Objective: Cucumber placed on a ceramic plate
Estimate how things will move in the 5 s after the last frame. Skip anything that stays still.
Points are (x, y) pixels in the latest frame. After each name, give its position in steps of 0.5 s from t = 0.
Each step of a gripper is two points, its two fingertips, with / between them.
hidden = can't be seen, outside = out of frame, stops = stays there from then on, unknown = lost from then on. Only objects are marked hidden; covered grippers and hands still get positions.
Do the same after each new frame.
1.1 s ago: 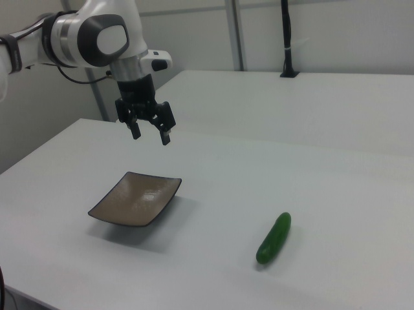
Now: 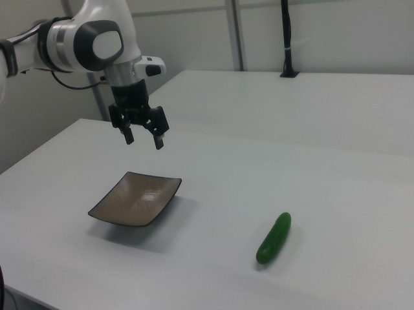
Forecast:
green cucumber: (274, 238) (274, 238) (274, 238) (274, 238) (274, 238) (274, 238) (274, 238) (277, 239) (278, 231) (275, 215) (264, 198)
gripper: (160, 148)/(133, 143) (176, 146)/(149, 140) (200, 152)/(172, 146) (217, 170)/(189, 164) (264, 198)/(235, 193) (284, 224)/(255, 219) (289, 233)/(259, 228) (294, 246)/(267, 244) (288, 249)/(275, 247) (291, 240)/(278, 239) (274, 204)/(261, 204)

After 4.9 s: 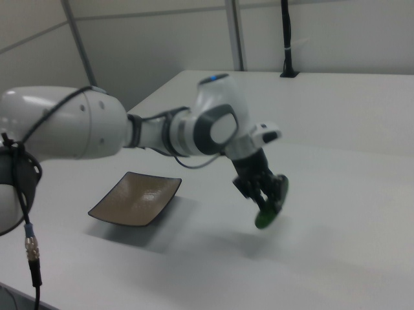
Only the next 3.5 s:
green cucumber: (272, 201) (228, 184) (189, 175) (160, 182) (142, 194) (140, 198) (141, 198) (143, 199)
gripper: (280, 212)/(267, 211) (244, 186)/(232, 185) (187, 180)/(176, 178) (160, 186)/(150, 185) (159, 194)/(137, 191) (163, 177)/(140, 174) (174, 154)/(148, 146) (171, 153)/(144, 146)

